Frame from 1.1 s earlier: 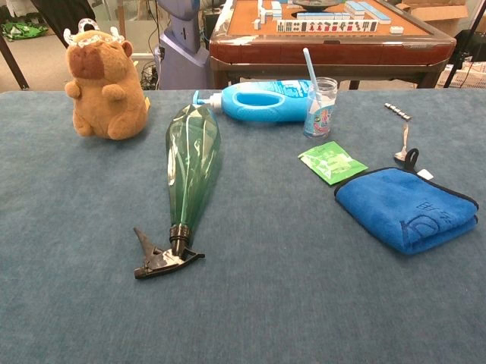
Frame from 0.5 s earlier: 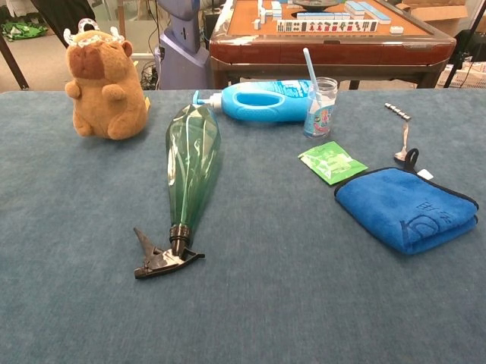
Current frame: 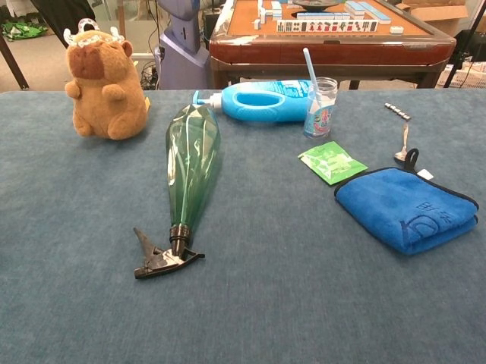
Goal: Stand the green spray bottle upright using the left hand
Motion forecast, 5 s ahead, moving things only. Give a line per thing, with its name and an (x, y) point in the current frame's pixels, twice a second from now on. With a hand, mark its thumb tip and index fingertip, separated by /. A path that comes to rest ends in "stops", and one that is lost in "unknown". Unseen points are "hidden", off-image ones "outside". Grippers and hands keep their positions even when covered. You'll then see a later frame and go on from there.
green spray bottle: (188, 178) (188, 178) (188, 178) (188, 178) (188, 178) (185, 178) (176, 177) (158, 185) (142, 190) stops
left robot hand: outside (19, 187)/(66, 90) (108, 176)/(158, 96) (174, 149)/(210, 102) (206, 126)/(226, 106) (210, 119)/(220, 113) (199, 119)/(201, 118) (173, 125)/(175, 125) (146, 137)/(156, 129) (139, 162)/(180, 136) (125, 201)/(180, 173)

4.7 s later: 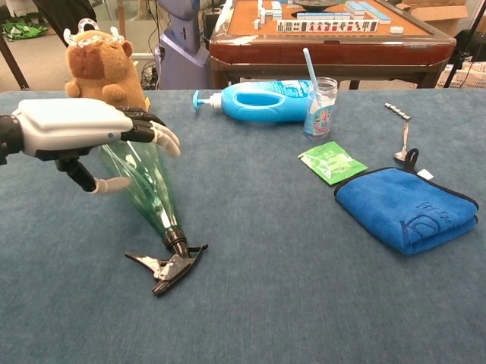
green spray bottle: (144, 192) (144, 192) (144, 192) (139, 191) (137, 186) (146, 158) (146, 126) (151, 118) (149, 118) (138, 118) (130, 120)
left robot hand: (130, 181)/(178, 155) (121, 215)/(181, 185) (134, 220)/(192, 199) (133, 217)/(179, 200) (134, 209)/(170, 192) (148, 177)/(176, 144) (158, 123)/(167, 81) (156, 89)/(157, 66) (155, 99)/(159, 74) (145, 114)/(158, 86) (137, 121)/(148, 73)

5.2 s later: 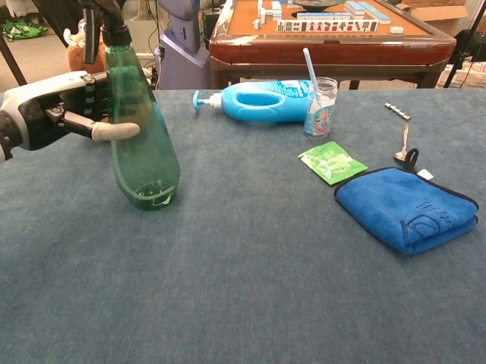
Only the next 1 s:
left robot hand: (140, 129)/(150, 77) (123, 146)/(134, 86) (67, 136)/(77, 75)

